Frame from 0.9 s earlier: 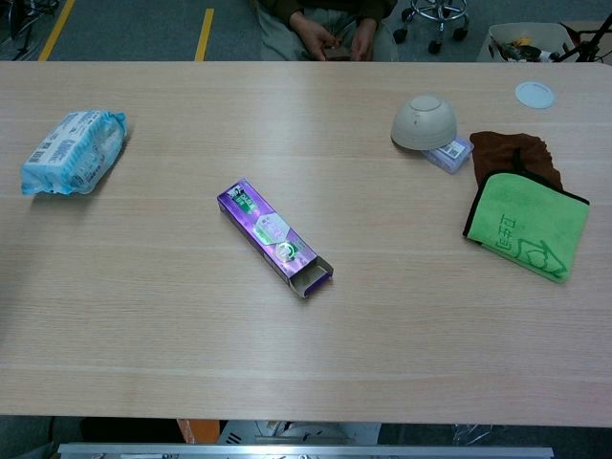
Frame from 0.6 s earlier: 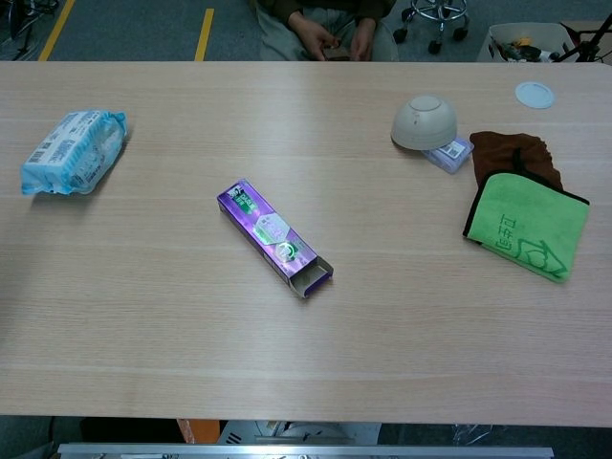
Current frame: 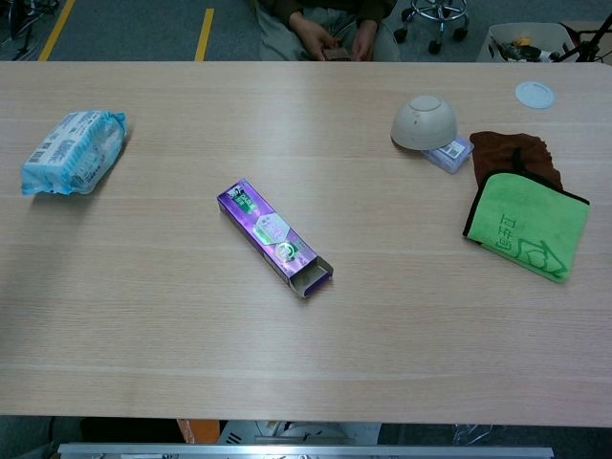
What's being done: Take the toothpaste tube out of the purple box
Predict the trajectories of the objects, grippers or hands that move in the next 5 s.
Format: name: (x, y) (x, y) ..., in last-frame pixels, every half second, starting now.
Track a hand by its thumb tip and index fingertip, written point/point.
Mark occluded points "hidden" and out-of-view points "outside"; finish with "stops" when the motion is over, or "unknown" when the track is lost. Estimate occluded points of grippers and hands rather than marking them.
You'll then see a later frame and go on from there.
purple toothpaste box: (274, 237) (274, 237) (274, 237) (274, 237) (274, 237) (273, 240) (268, 239) (227, 201) (175, 157) (164, 121) (155, 124)
purple toothpaste tube with white cap: hidden hidden hidden hidden hidden hidden hidden hidden (198, 177) (244, 188) (262, 201)
small pinkish-brown box: (337, 55) (341, 56) (343, 58) (341, 58) (341, 58) (341, 58) (341, 58) (343, 55) (351, 46) (350, 41) (343, 40)
five-fingered robot hand: outside (73, 209)/(122, 114) (154, 221)/(222, 149) (186, 224)/(255, 170) (208, 224)/(270, 181) (214, 224)/(259, 196) (208, 224)/(251, 199) (175, 187)/(209, 159) (121, 149)/(156, 113) (116, 116)/(150, 75) (110, 120)/(142, 77)
human hand on the left: (337, 45)/(325, 60) (341, 45)/(329, 61) (343, 46)/(330, 61) (342, 45)/(329, 61) (341, 45)/(329, 61) (341, 45)/(329, 61) (341, 45)/(329, 61) (340, 41)/(331, 60) (345, 27)/(336, 49) (343, 22)/(334, 43) (339, 25)/(327, 43)
human hand on the right: (355, 55)/(357, 62) (361, 56)/(362, 62) (361, 57)/(362, 63) (357, 57)/(361, 63) (357, 57)/(361, 63) (354, 58)/(361, 63) (355, 58)/(361, 63) (357, 56)/(363, 62) (361, 39)/(370, 53) (359, 33)/(368, 48) (352, 33)/(361, 48)

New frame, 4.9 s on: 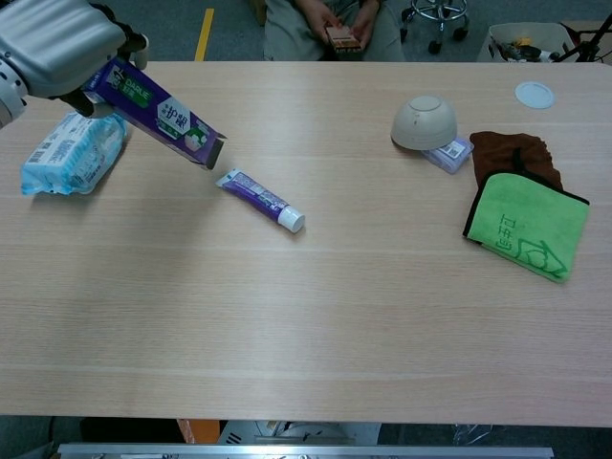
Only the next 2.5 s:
purple toothpaste box: (153, 112) (163, 171) (180, 230) (206, 268) (217, 278) (217, 278)
five-fingered robot hand: (109, 110)/(141, 66) (113, 161)/(149, 122) (126, 213)/(165, 177) (142, 238)/(190, 188) (86, 217)/(121, 141) (4, 185)/(12, 86)

